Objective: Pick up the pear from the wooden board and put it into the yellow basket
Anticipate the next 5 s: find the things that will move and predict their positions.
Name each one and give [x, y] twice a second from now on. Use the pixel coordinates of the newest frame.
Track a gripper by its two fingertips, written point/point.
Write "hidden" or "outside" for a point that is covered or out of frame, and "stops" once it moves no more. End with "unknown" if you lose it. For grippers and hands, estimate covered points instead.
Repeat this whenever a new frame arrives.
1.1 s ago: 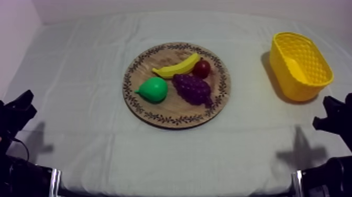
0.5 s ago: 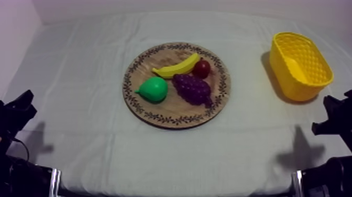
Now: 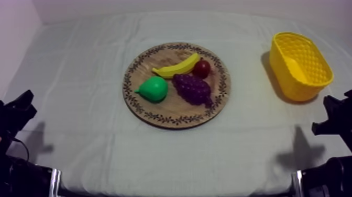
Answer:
robot's right gripper: [322, 98]/[322, 98] [322, 98]/[322, 98] [322, 84]/[322, 84] [322, 25]/[322, 25] outside outside [188, 30]/[188, 29] [173, 40]/[173, 40] [169, 68]/[181, 34] [162, 80]/[174, 48] [151, 92]/[164, 62]

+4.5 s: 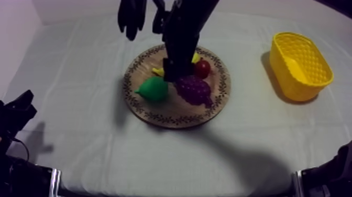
green toy pear: [153, 90] [153, 90] [154, 89] [154, 88] [162, 75] [198, 38] [245, 17] [269, 33] [292, 49] [296, 59] [294, 66]
robot's right gripper: [162, 80]/[174, 48] [151, 92]/[164, 62] [150, 104]/[161, 78] [150, 102]/[159, 84] [159, 92]/[167, 74] [192, 57]/[204, 39] [244, 22]/[260, 12] [277, 28]/[295, 24] [289, 43]/[310, 43] [306, 29]/[330, 34] [336, 19]/[345, 22]

